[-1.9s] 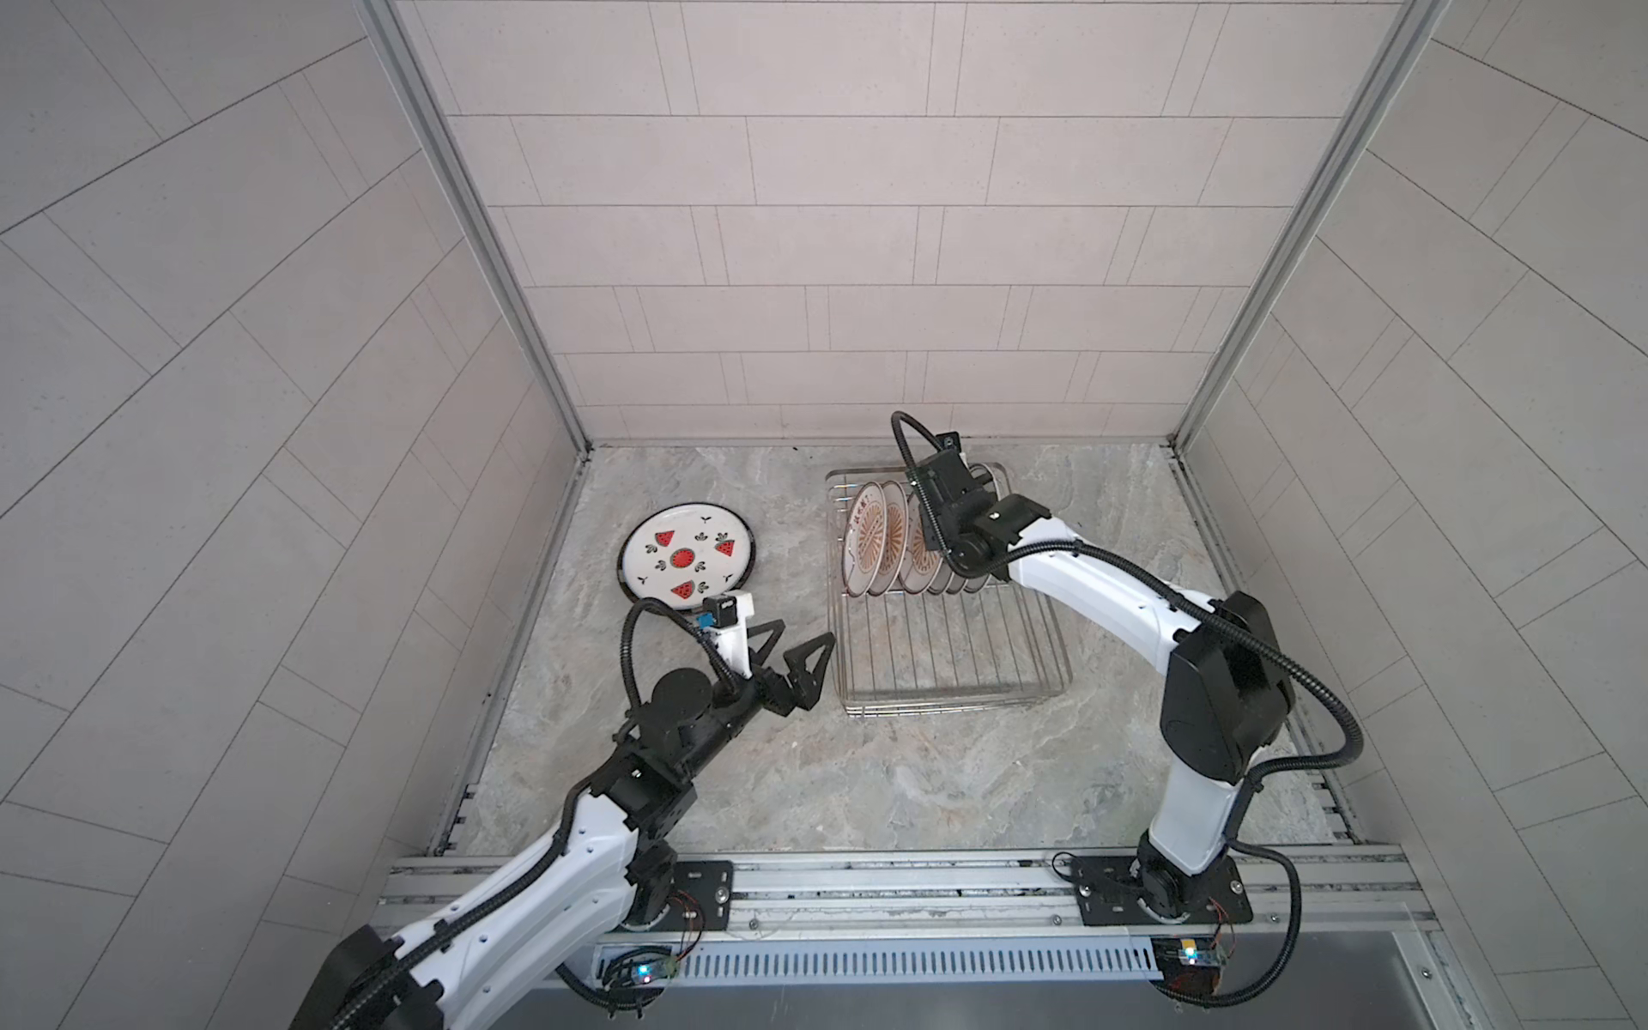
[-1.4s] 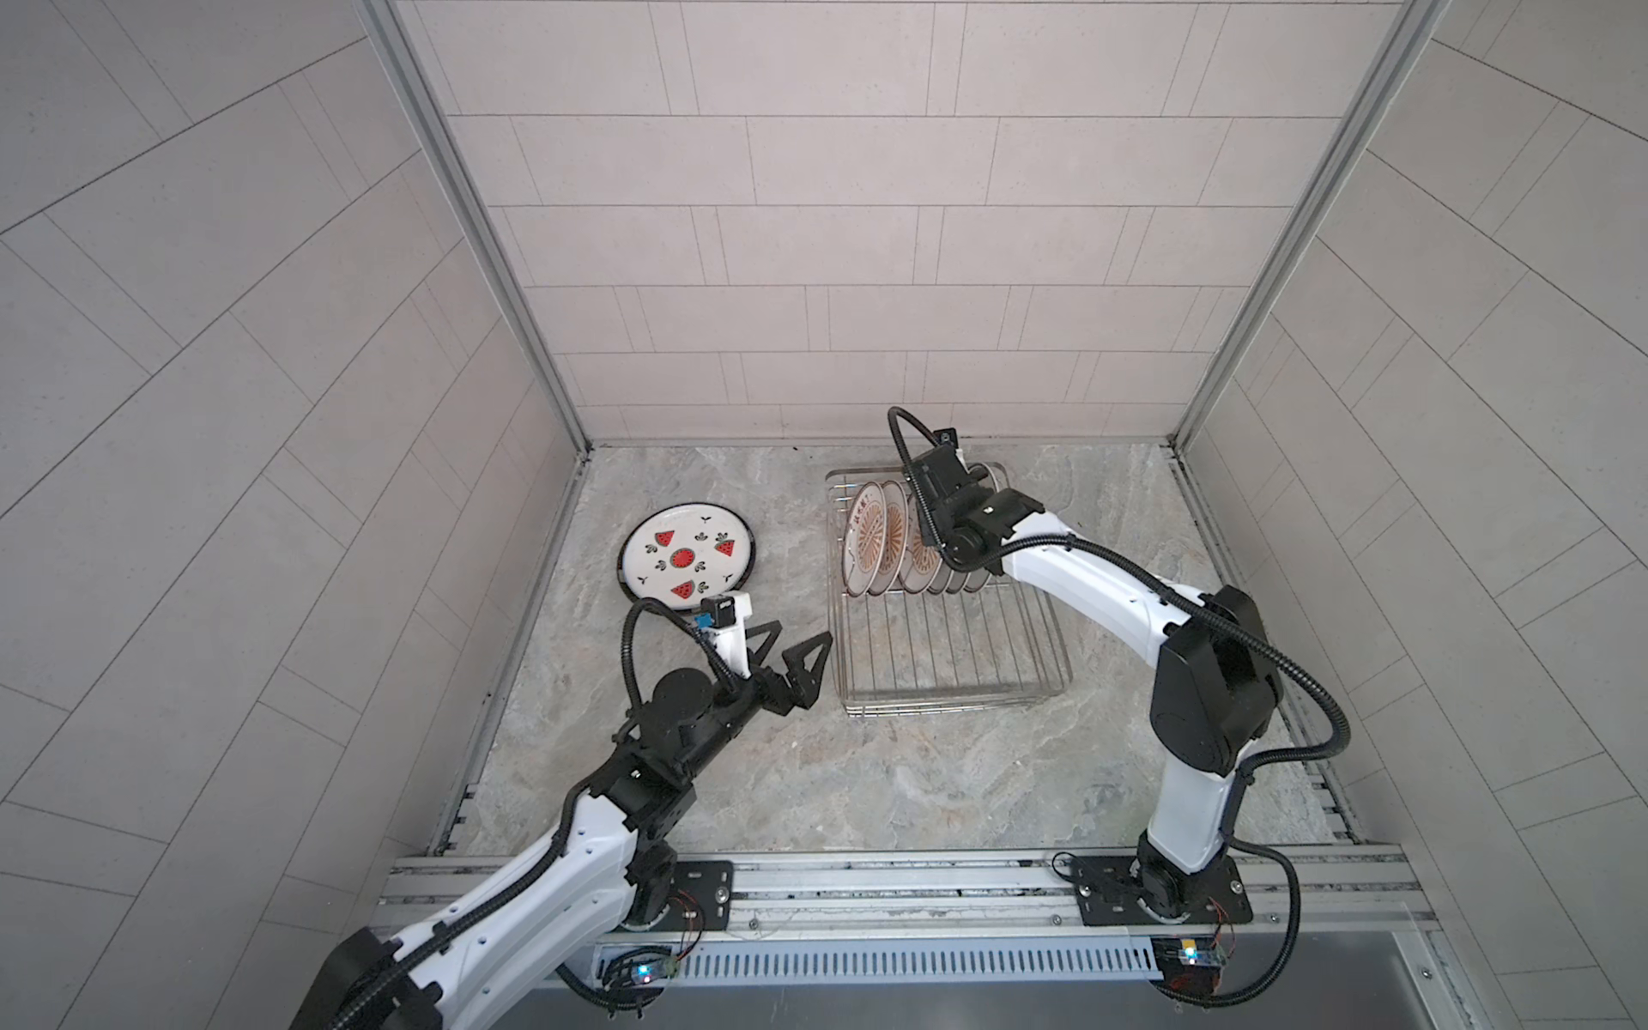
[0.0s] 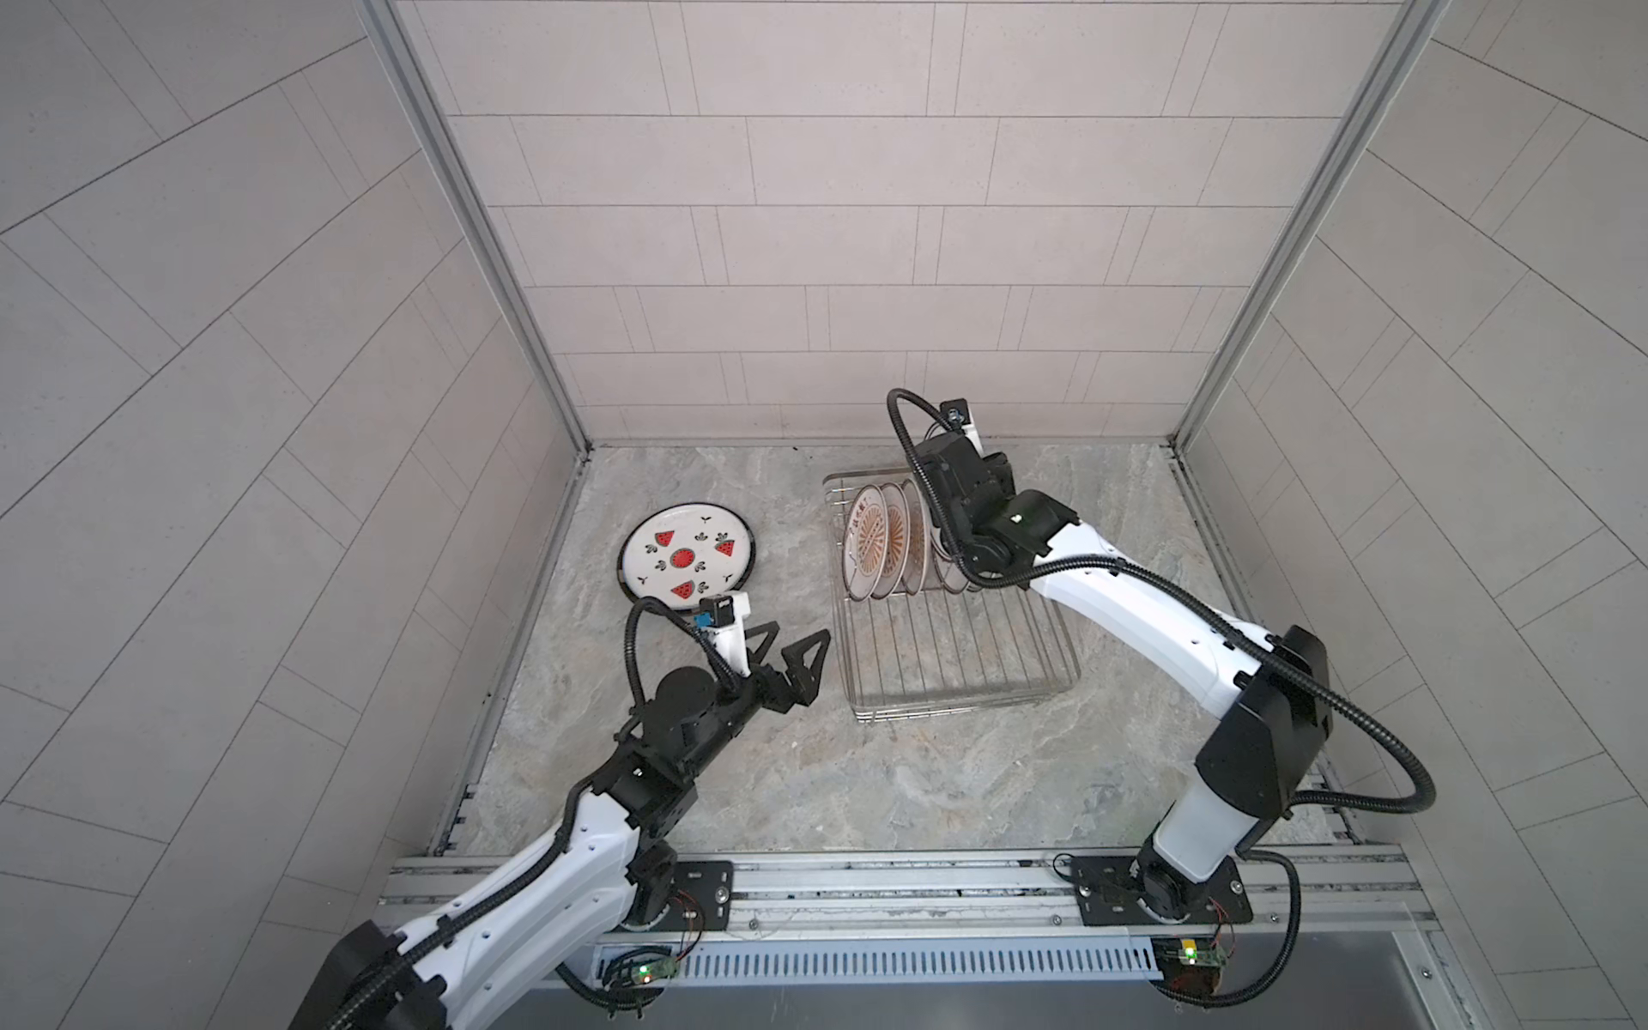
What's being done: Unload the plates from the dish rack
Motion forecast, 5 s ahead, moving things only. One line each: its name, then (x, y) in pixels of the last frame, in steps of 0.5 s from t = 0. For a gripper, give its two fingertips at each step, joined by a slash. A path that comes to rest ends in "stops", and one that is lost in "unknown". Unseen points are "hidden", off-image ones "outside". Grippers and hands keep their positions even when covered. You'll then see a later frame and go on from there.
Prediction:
white plate with red characters: (971, 505) (980, 497) (1020, 518) (965, 569) (930, 596) (924, 598) (929, 593) (915, 584) (852, 559) (803, 562) (771, 579)
left gripper: (778, 621)/(832, 631) (782, 623)/(834, 631) (778, 618)/(829, 626) (822, 607)/(866, 628) (861, 604)/(879, 617) (870, 601)/(872, 606) (872, 596)/(874, 601) (859, 591)/(863, 596) (801, 579)/(807, 585) (760, 590)/(765, 595) (733, 610)/(739, 615)
right gripper: (971, 505)/(979, 505) (986, 516)/(992, 516) (1045, 548)/(1051, 546) (1009, 561)/(1012, 557) (980, 570)/(983, 564) (971, 570)/(973, 565) (973, 565)/(975, 560) (965, 560)/(1007, 546) (969, 561)/(1023, 539) (925, 601)/(981, 585) (888, 635)/(944, 624)

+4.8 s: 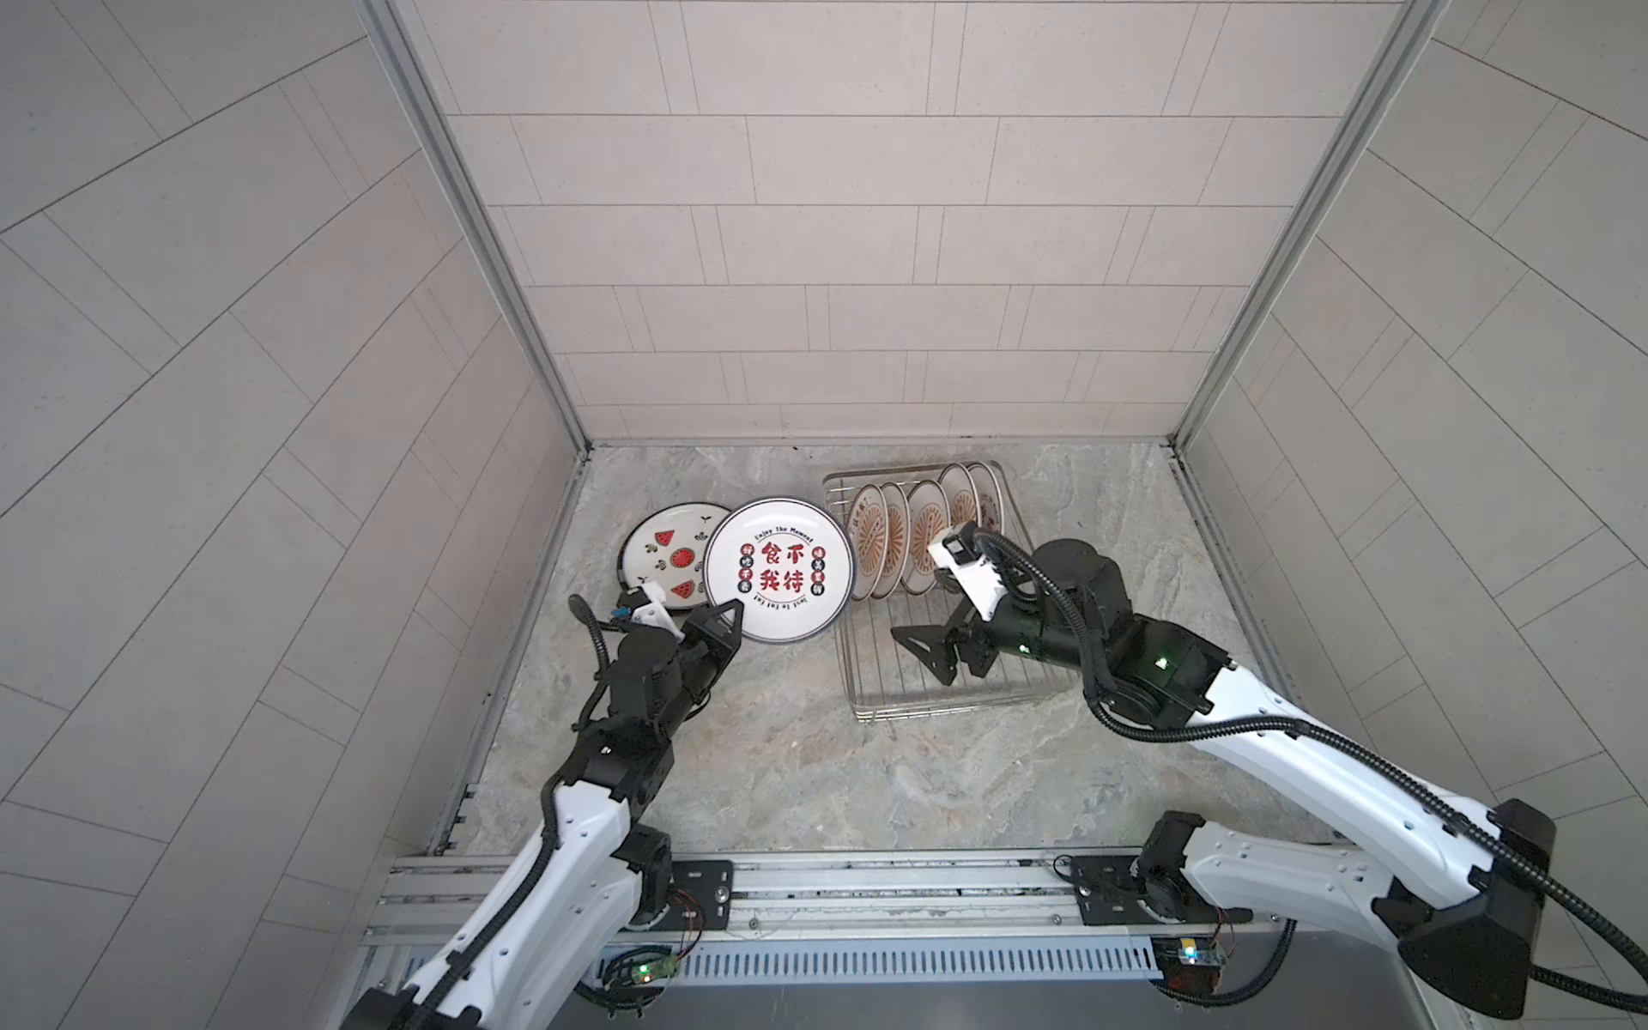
white plate with red characters: (778, 569) (760, 594) (752, 620) (749, 646) stops
left gripper: (739, 600)/(744, 605) (724, 625)/(731, 630) (716, 650)/(724, 655) (713, 675)/(721, 680) (718, 680)/(726, 686) (714, 680)/(725, 689) (703, 675)/(721, 693) (679, 653)/(708, 674) (710, 620)/(735, 650) (737, 623)/(780, 614) (778, 610)/(819, 618)
right gripper: (891, 631)/(948, 621) (883, 641)/(940, 630) (869, 649)/(923, 639) (852, 657)/(901, 646) (827, 669)/(871, 661) (830, 666)/(873, 658) (832, 664)/(873, 657) (867, 629)/(917, 624) (923, 564)/(974, 569) (957, 531)/(991, 540) (991, 510)/(1017, 510)

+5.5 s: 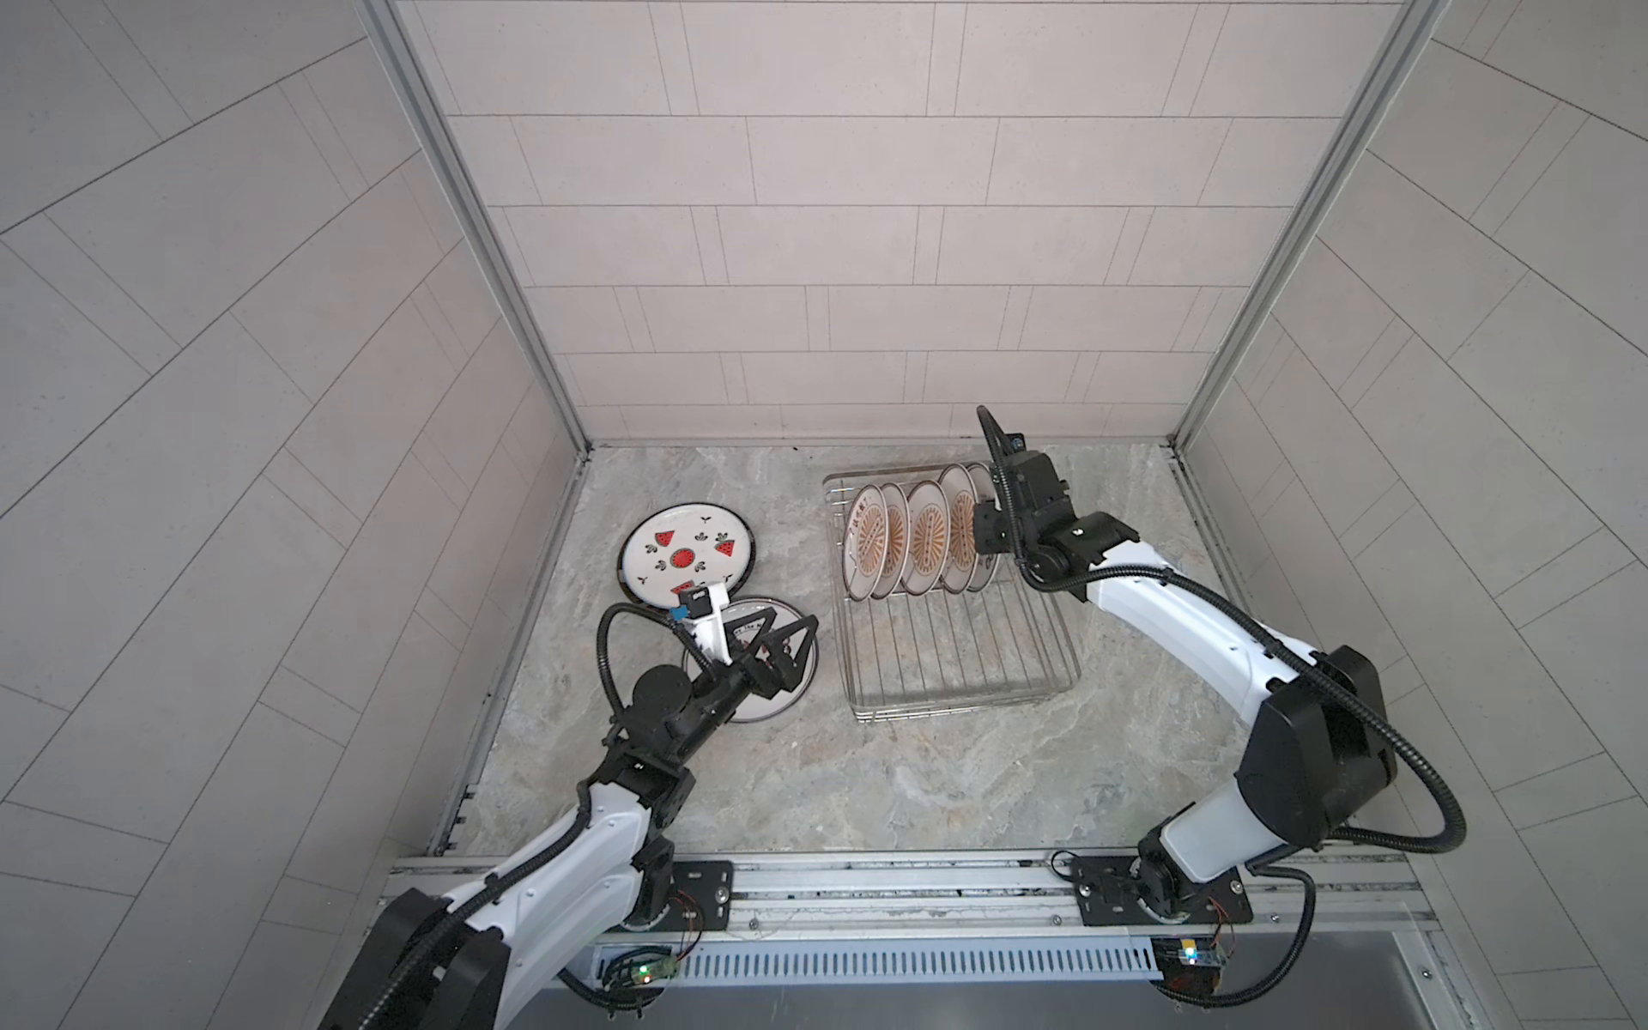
white plate with red characters: (986, 528) (986, 528) (986, 528) (986, 528) (988, 524) (1001, 513) (1034, 531) (1047, 551) (978, 575) (909, 600) (891, 613)
left gripper: (775, 608)/(816, 618) (777, 613)/(820, 620) (775, 615)/(819, 619) (772, 615)/(815, 617) (767, 613)/(811, 615) (766, 613)/(809, 614) (771, 614)/(813, 617) (779, 616)/(820, 623) (799, 620)/(837, 635) (819, 623)/(855, 646) (846, 633)/(860, 639)
right gripper: (976, 512)/(1004, 512) (970, 516)/(999, 514) (972, 519)/(995, 516) (977, 520)/(993, 518) (983, 519)/(991, 519) (1000, 520)/(1008, 520) (1044, 559)/(1050, 556) (1067, 589)/(1072, 584) (1009, 587)/(1014, 582) (950, 585)/(955, 579) (930, 592)/(935, 587)

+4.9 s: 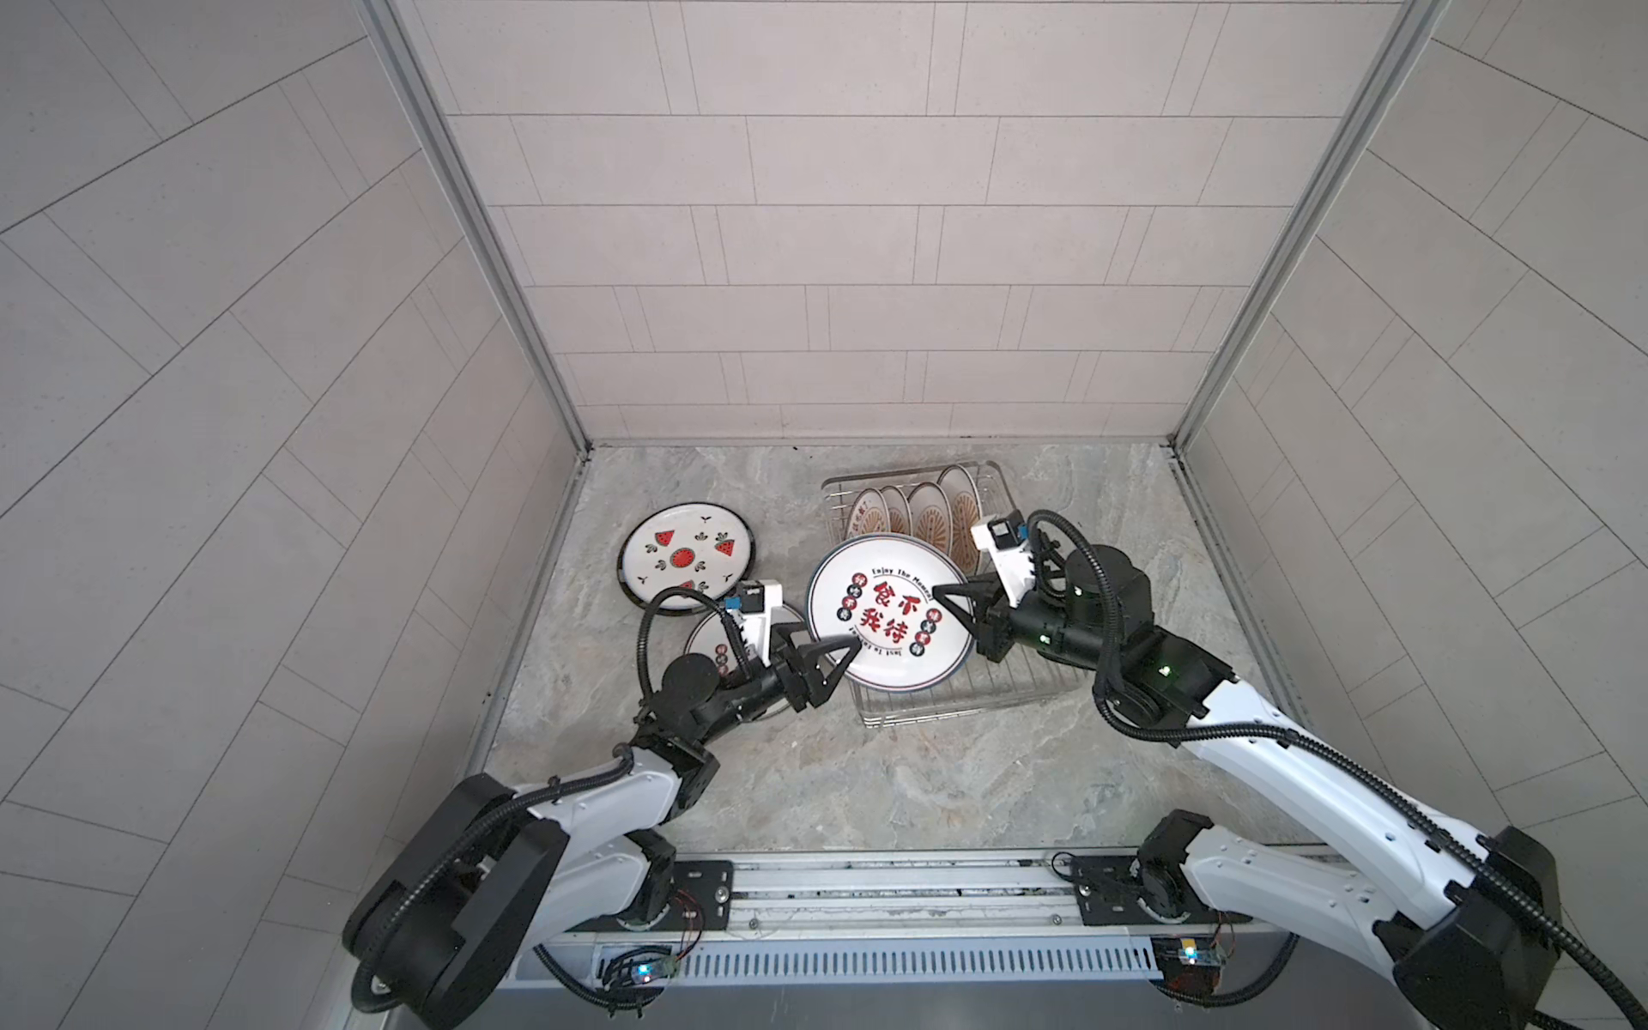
white plate with red characters: (891, 613) (891, 613) (886, 613) (883, 610) (878, 615) (860, 613) (847, 609) (834, 605) (811, 607) (791, 613) (764, 619)
left gripper: (847, 636)/(863, 641) (841, 623)/(848, 630) (836, 622)/(841, 628) (832, 623)/(837, 628) (827, 628)/(832, 633) (809, 628)/(814, 633) (796, 628)/(802, 633) (785, 628)/(791, 633) (768, 634)/(774, 639) (751, 643)/(758, 648) (729, 654)/(735, 659)
right gripper: (930, 592)/(935, 587) (930, 592)/(935, 587) (926, 592)/(930, 587) (924, 587)/(927, 582) (914, 595)/(919, 587) (901, 605)/(948, 587) (905, 603)/(959, 573) (906, 603)/(963, 572) (895, 611)/(952, 591) (874, 620)/(930, 607) (859, 629)/(916, 619)

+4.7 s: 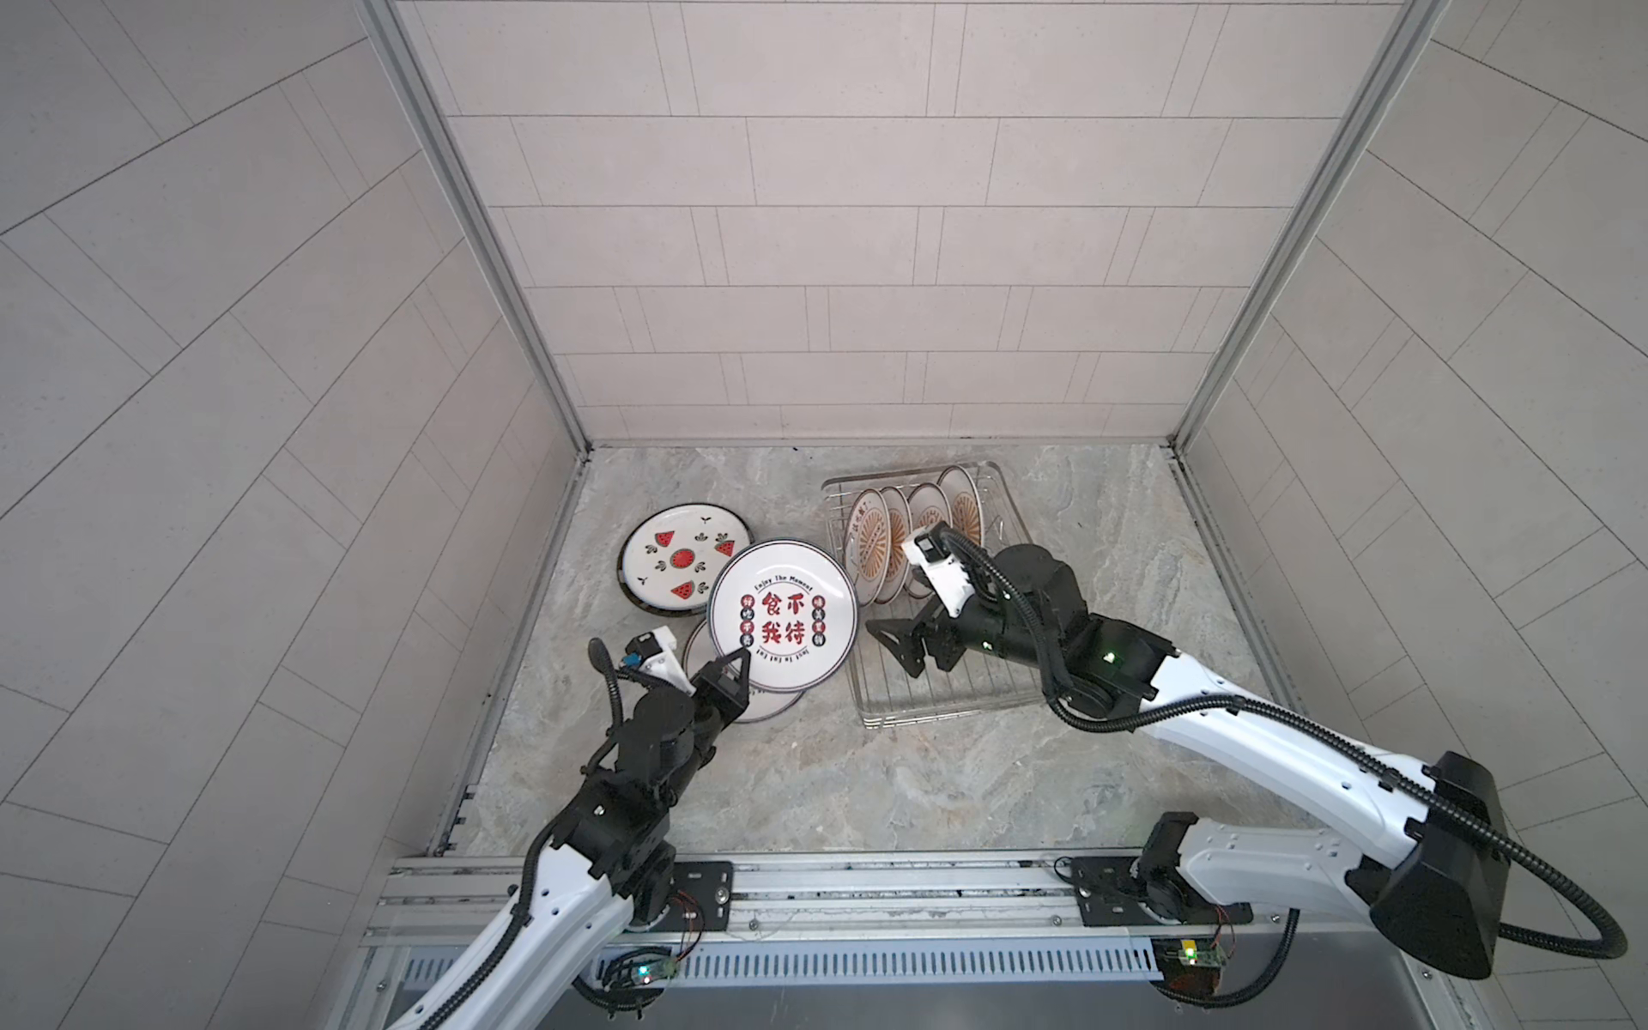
white plate with red characters: (783, 615) (755, 623) (745, 633) (739, 642) (737, 649) (735, 655) (734, 659) (734, 659) (735, 659) (742, 659) (751, 657)
left gripper: (744, 646)/(752, 651) (722, 659)/(727, 664) (712, 669)/(720, 674) (708, 679)/(716, 684) (709, 686)/(717, 691) (710, 693)/(718, 699) (712, 698)/(720, 704) (717, 700)/(724, 705) (718, 699)/(727, 706) (716, 692)/(731, 705) (712, 681)/(732, 703)
right gripper: (865, 623)/(922, 613) (856, 633)/(912, 623) (850, 642)/(903, 631) (848, 644)/(900, 634) (842, 648)/(891, 638) (836, 652)/(883, 642) stops

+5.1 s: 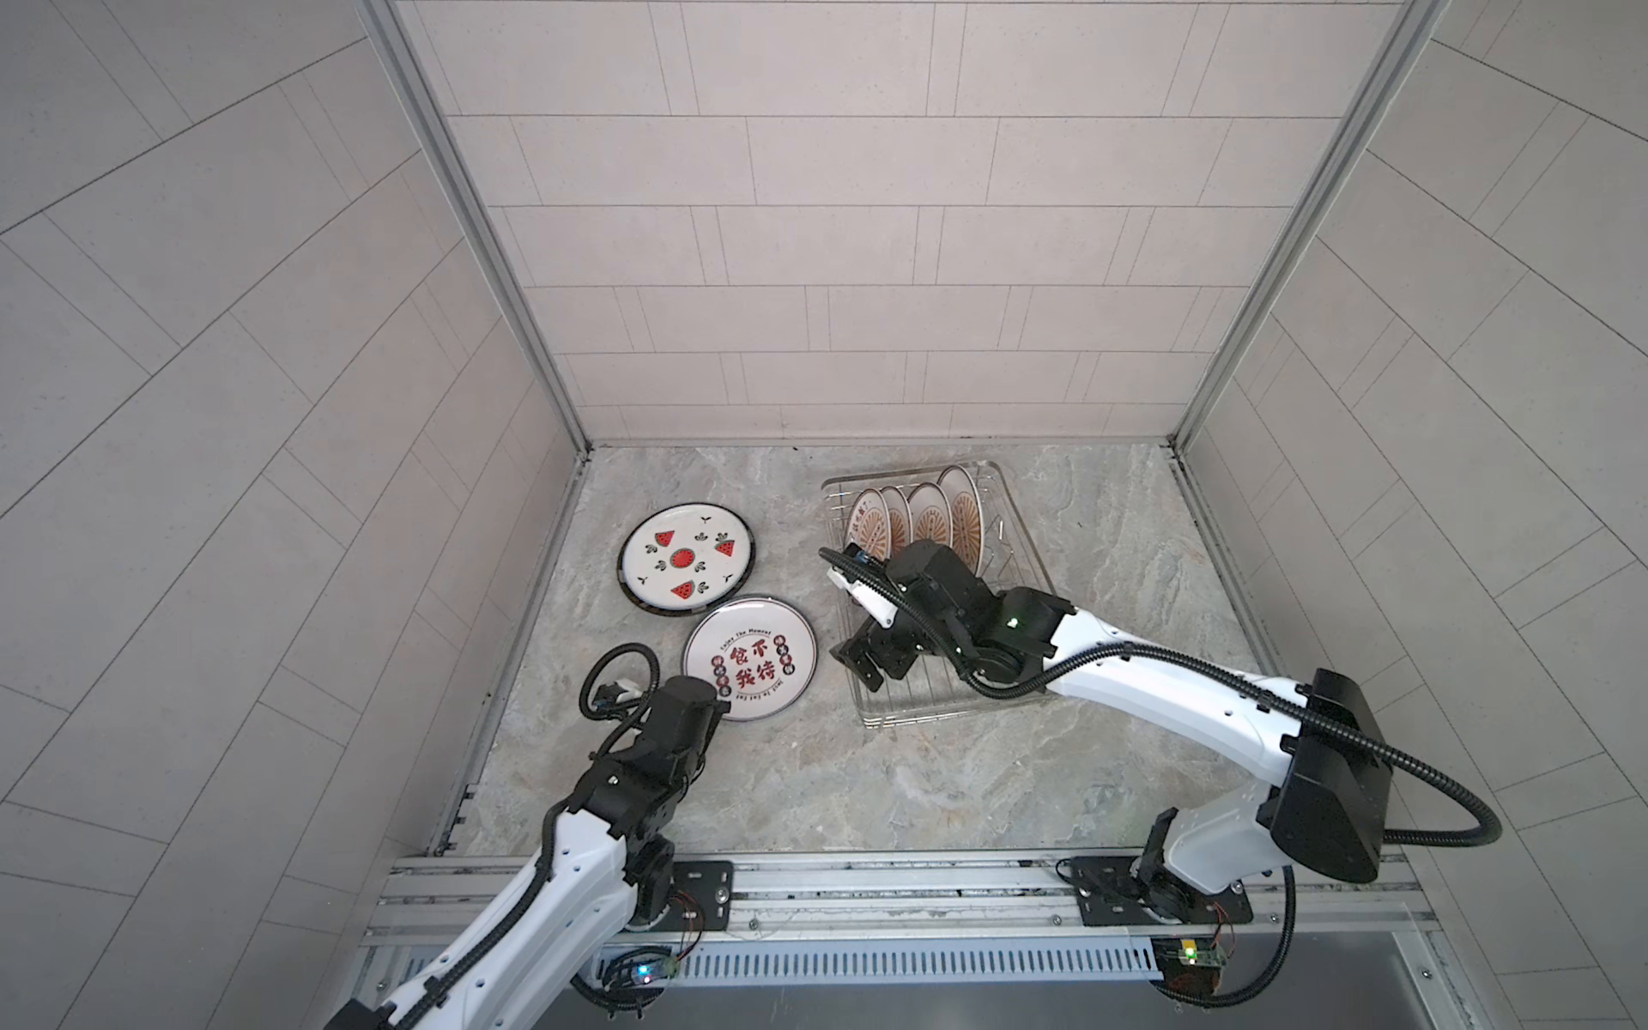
left gripper: (711, 680)/(731, 703) (690, 667)/(718, 693) (729, 621)/(747, 667) (769, 633)/(804, 641) (791, 632)/(834, 636) (803, 628)/(850, 639) (800, 626)/(848, 636) (794, 623)/(843, 630) stops
right gripper: (832, 649)/(875, 636) (837, 649)/(883, 636) (878, 623)/(930, 626) (925, 570)/(966, 579) (948, 538)/(982, 544) (958, 516)/(987, 518) (949, 516)/(979, 514) (948, 522)/(975, 519) (950, 526)/(972, 521) stops

